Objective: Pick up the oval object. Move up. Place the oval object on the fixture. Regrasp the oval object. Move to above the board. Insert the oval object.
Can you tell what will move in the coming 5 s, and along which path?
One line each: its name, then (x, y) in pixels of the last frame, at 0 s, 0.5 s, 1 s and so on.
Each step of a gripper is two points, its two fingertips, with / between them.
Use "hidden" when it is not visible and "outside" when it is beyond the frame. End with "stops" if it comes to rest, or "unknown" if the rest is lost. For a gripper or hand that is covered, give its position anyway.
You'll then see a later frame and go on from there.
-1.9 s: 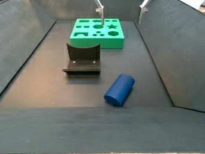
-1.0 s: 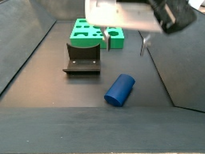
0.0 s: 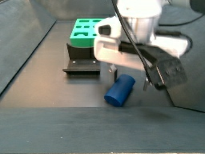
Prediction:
blue oval peg: (119, 90) (122, 91) (122, 90) (122, 90) (122, 90) (124, 80) (126, 68) (128, 53) (125, 37) (111, 31) (98, 30)
gripper: (116, 80)/(142, 87) (117, 85)/(142, 93) (122, 86)/(133, 90) (121, 85)/(132, 89) (120, 86)/(131, 90) (122, 75)/(134, 79) (123, 66)/(136, 70) (125, 50)/(140, 54) (126, 35)/(141, 38) (105, 30)/(118, 32) (92, 30)/(104, 31)

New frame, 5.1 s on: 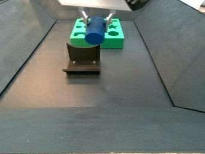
blue oval peg: (96, 31) (85, 22) (81, 16) (82, 15) (84, 28) (83, 47) (83, 55) stops
gripper: (91, 30)/(103, 31) (78, 21)/(90, 22) (76, 15)/(88, 16) (76, 14)/(88, 14) (78, 24)/(89, 24) (78, 42)/(88, 41) (78, 51)/(88, 51) (70, 48)/(93, 48) (67, 33)/(92, 33) (65, 16)/(92, 15) (67, 4)/(93, 3)

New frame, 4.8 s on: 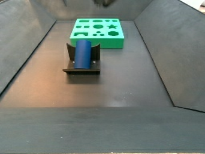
blue oval peg: (83, 55) (83, 55) (83, 55) (83, 55) (83, 55) (83, 55) (83, 55) (83, 55) (83, 55) (83, 55) (78, 46)
gripper: (67, 3)/(93, 2) (67, 6)/(93, 3) (67, 7)/(94, 3) (67, 7)/(94, 4) (67, 5)/(95, 4) (66, 4)/(95, 3) (69, 16)/(96, 14) (72, 36)/(97, 34) (73, 50)/(96, 48) (73, 52)/(95, 51) (76, 47)/(87, 46)

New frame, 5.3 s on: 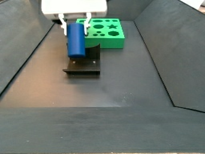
blue oval peg: (76, 40) (70, 21) (65, 2) (75, 0) hidden hidden hidden hidden hidden hidden (97, 0)
gripper: (72, 38)/(83, 37) (65, 18)/(78, 18) outside outside outside outside outside outside outside outside outside

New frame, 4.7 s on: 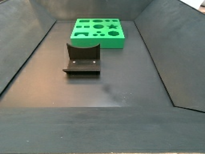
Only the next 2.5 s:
blue oval peg: hidden (97, 0) (96, 3) (96, 9) (97, 11) (99, 16)
gripper: outside outside outside (92, 5)/(99, 4) (92, 7)/(99, 7) (95, 12)/(102, 12)

